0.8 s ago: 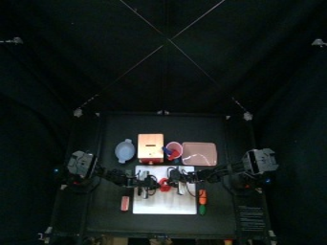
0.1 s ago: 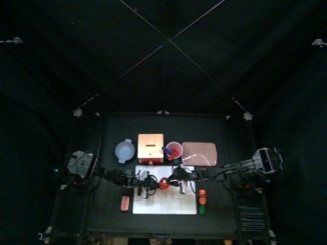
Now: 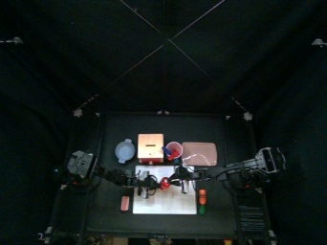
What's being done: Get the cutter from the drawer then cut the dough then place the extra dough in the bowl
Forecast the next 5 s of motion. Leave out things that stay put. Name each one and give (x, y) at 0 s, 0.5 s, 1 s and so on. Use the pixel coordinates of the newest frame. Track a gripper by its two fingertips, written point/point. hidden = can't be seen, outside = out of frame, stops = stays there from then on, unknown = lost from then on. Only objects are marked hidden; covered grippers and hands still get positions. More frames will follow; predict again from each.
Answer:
round metal cutter: (166, 181) (173, 179) (182, 180) stops
robot's left gripper: (160, 182)/(160, 188) (160, 182)/(160, 188) (161, 181)/(161, 189) (160, 177)/(160, 187) (162, 173)/(163, 183) (162, 172)/(163, 183) (162, 173)/(163, 183) (162, 173)/(163, 183) (162, 174)/(163, 183) stops
robot's right gripper: (168, 184)/(167, 180) (175, 181)/(175, 177) (183, 181)/(183, 177) (183, 182)/(184, 177) stops

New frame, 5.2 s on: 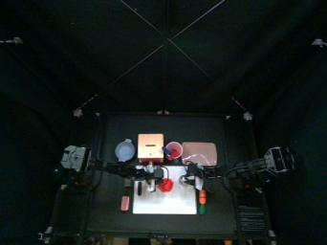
red dough ring: (166, 185) (166, 183) (164, 180) (159, 178) (157, 177) (144, 167) (128, 154) (123, 149) (122, 148) (124, 148) (126, 148)
red dough disc: (166, 185) (166, 182) (165, 180) (160, 179) (156, 176) stops
robot's left gripper: (163, 176)/(164, 183) (167, 175)/(166, 182) (167, 173)/(166, 181) (161, 171)/(160, 179) (156, 168)/(155, 175) (144, 161)/(144, 168) (127, 148)/(128, 155) (123, 143)/(126, 153) stops

